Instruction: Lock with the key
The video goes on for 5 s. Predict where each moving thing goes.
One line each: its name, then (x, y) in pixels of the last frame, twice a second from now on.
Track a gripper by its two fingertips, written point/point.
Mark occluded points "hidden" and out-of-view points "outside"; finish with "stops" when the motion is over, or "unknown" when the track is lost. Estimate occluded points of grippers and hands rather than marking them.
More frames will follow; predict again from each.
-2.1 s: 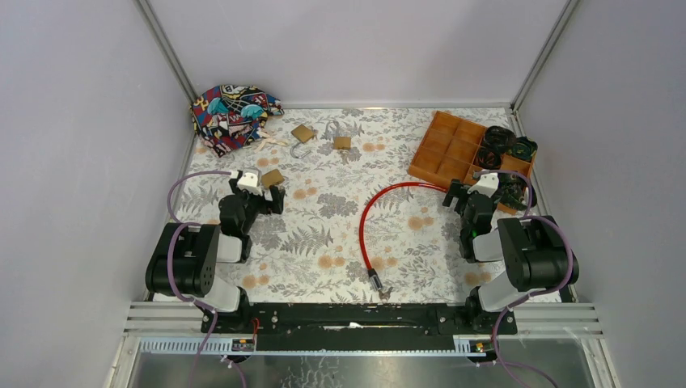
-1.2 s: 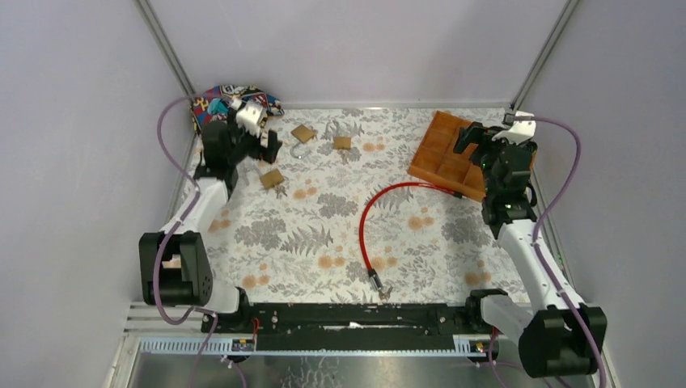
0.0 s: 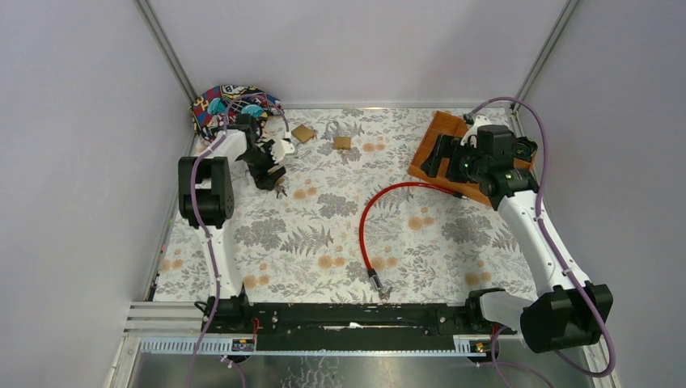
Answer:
brass padlock: (271, 179) (278, 183) (306, 164) (316, 168) (326, 168) (344, 179) (341, 196) (341, 200) (339, 210) (340, 213) (345, 208)
small padlock keys: (280, 192) (282, 196) (315, 180) (329, 179) (329, 181) hidden (366, 211) (365, 210) hidden hidden hidden
robot's left gripper: (263, 170)/(270, 187) (271, 178)/(275, 189) (298, 156)/(307, 171) (313, 155)/(323, 170) (318, 155)/(329, 171) (320, 158)/(323, 194) (330, 189)/(329, 203) (328, 202)/(328, 202) (325, 208)/(325, 208) (327, 211)/(327, 211) (329, 203)/(329, 214)
robot's right gripper: (422, 166)/(450, 170) (398, 173)/(425, 175) (326, 159)/(345, 164) (311, 152)/(325, 155) (317, 160)/(321, 160) (347, 185)/(350, 185) (343, 199)/(345, 198) (340, 199)/(357, 194) (357, 212)/(369, 181) (345, 221)/(353, 205) (346, 217)/(347, 213)

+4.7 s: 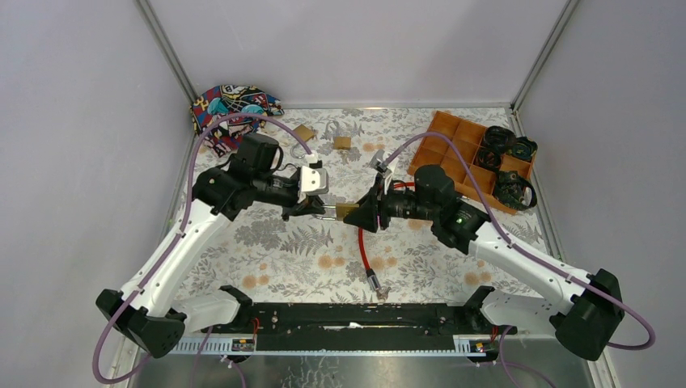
brass padlock: (341, 211) (348, 207) (355, 202) (360, 198) (365, 196) (372, 190) (374, 182) (371, 180) (360, 196) (346, 209) (346, 209)
robot's left gripper: (327, 210)/(327, 210) (329, 187)/(332, 212) (326, 189)/(330, 208) (338, 201)/(339, 206) (345, 205)/(345, 205) (359, 199)/(359, 199) (367, 178)/(367, 178) (371, 192)/(371, 192) (351, 200)/(351, 200) (339, 215)/(339, 215) (339, 215)/(339, 215)
robot's right gripper: (344, 218)/(348, 210) (351, 214)/(352, 210) (364, 203)/(364, 199) (366, 204)/(365, 199) (369, 203)/(368, 198) (374, 195)/(374, 189) (374, 173)/(374, 167) (368, 183)/(368, 177) (378, 200)/(387, 166) (373, 214)/(379, 189) (365, 215)/(366, 204)

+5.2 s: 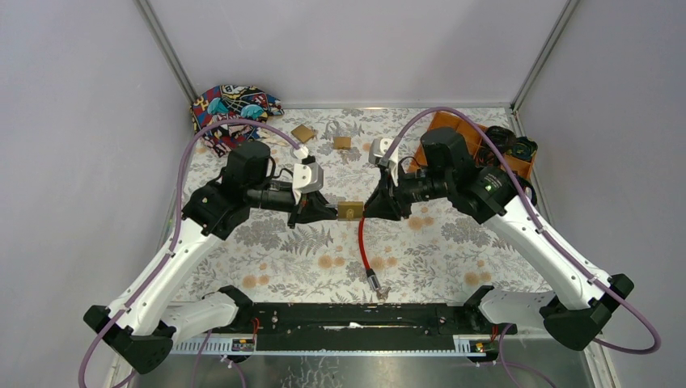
brass padlock: (346, 209) (324, 194) (257, 194) (225, 214) (223, 222) (225, 224) (225, 224) (225, 224) hidden hidden (225, 224)
long-shackle brass padlock: (340, 138) (340, 138) (340, 138) (340, 138) (340, 138) (340, 138) (340, 138) (340, 138) (339, 145) (338, 174) (337, 204)
small padlock keys: (368, 212) (371, 205) (344, 219) (270, 240) (271, 248) (277, 248) stops
small padlock keys: (344, 156) (344, 156) (344, 156) (344, 156) (344, 156) (344, 156) (344, 156) (344, 156) (345, 162) (351, 189) (357, 215)
robot's left gripper: (339, 216)/(339, 216) (316, 198)/(316, 198) (242, 201)/(243, 201) (224, 218)/(224, 218) (218, 240)/(224, 226) (191, 232)/(205, 208) (242, 162)/(268, 157) (274, 165)/(297, 170) (276, 144)/(296, 148) (276, 140)/(296, 145) (277, 153)/(296, 161)
robot's right gripper: (363, 214)/(364, 208) (375, 207)/(375, 207) (343, 209)/(343, 209) (270, 242)/(270, 242) (270, 243)/(273, 245) (269, 216)/(296, 217) (344, 125)/(372, 127) (336, 140)/(360, 141) (331, 142)/(351, 141) (341, 154)/(357, 151) (344, 214)/(356, 202)

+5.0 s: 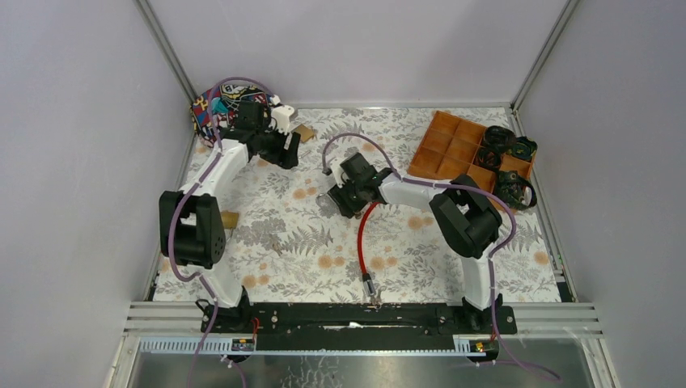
long-shackle brass padlock: (337, 204) (334, 213) (331, 222) (330, 231) (331, 232) (331, 220) (337, 214) (343, 212) (356, 194) (359, 193) (364, 192)
small padlock keys: (357, 215) (355, 223) (352, 231) (350, 241) (349, 242) (354, 226) (358, 217) hidden (387, 213) (390, 213) hidden
robot's left gripper: (277, 152)/(296, 161) (277, 159)/(295, 168) (288, 183)/(295, 196) (313, 204)/(310, 227) (318, 225)/(317, 228) (313, 216)/(313, 216) (316, 216)/(316, 216) (320, 222)/(320, 222) (324, 196)/(326, 222) (329, 184)/(332, 206) (322, 178)/(326, 210)
robot's right gripper: (344, 214)/(356, 202) (344, 218)/(357, 205) (340, 219)/(352, 209) (337, 239)/(347, 233) (335, 240)/(345, 234) (348, 213)/(361, 196) (346, 229)/(354, 204) (344, 219)/(345, 216) (361, 195)/(362, 192) (366, 196)/(366, 191) (371, 197)/(371, 191)

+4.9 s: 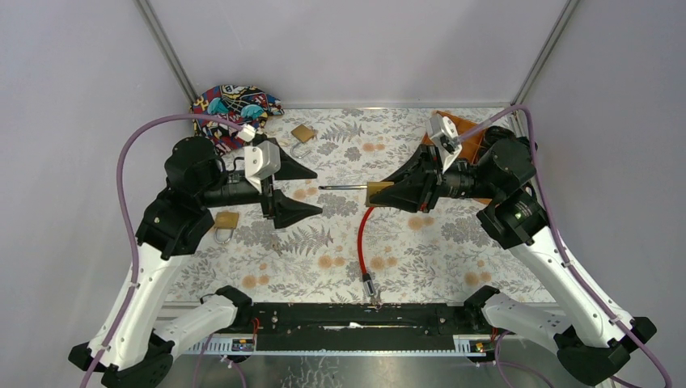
long-shackle brass padlock: (364, 192) (363, 195) (366, 188) (375, 175) (385, 166) (378, 174) (373, 182) (361, 202) (350, 216) (349, 213) (317, 219)
robot's left gripper: (320, 177)/(325, 210) (331, 195)/(331, 201) (337, 195)/(337, 195) (351, 184)/(351, 184) (376, 185)/(376, 185) (372, 182)/(372, 190) (369, 188)/(369, 188) (347, 215)/(347, 215) (341, 219)/(341, 219) (339, 218)/(339, 218) (291, 210)/(291, 210)
robot's right gripper: (371, 195)/(370, 190) (371, 197)/(371, 192) (369, 189)/(369, 184) (375, 179)/(375, 173) (378, 157)/(379, 150) (372, 161)/(373, 155) (369, 170)/(369, 164) (385, 205)/(391, 173) (369, 218)/(371, 201) (370, 210)/(370, 210) (388, 199)/(388, 199)

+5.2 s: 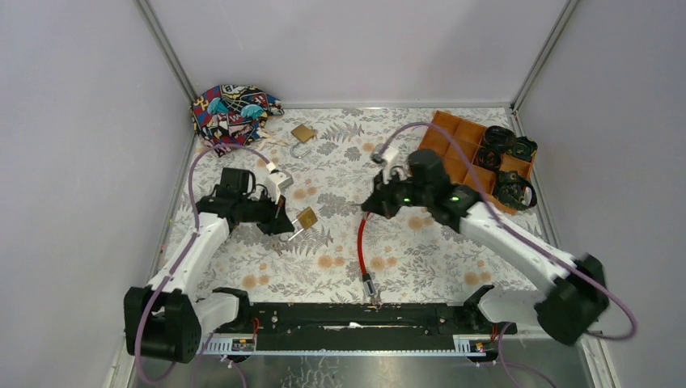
long-shackle brass padlock: (302, 222) (308, 206) (308, 208) (308, 209) stops
brass padlock with open shackle: (302, 138) (302, 138) (302, 138) (302, 138) (302, 138) (303, 142) (305, 159) (307, 176) (309, 184) hidden hidden
small padlock keys: (361, 209) (334, 216) stops
robot's left gripper: (295, 227)/(295, 227) (306, 211)/(306, 211) (295, 216)/(306, 205) (280, 120)/(303, 124) (291, 120)/(308, 133) (298, 127)/(311, 138) (313, 165)/(319, 184) (314, 165)/(311, 186) (316, 176)/(314, 188) (315, 161)/(313, 180) (338, 147)/(336, 169)
robot's right gripper: (363, 207)/(363, 207) (331, 208)/(331, 208) (327, 203)/(340, 205) (337, 188)/(362, 183) (351, 198)/(377, 190) (361, 192)/(388, 182) (364, 193)/(391, 183) (366, 196)/(393, 187) (369, 198)/(397, 190) (357, 169)/(380, 172) (332, 154)/(351, 157)

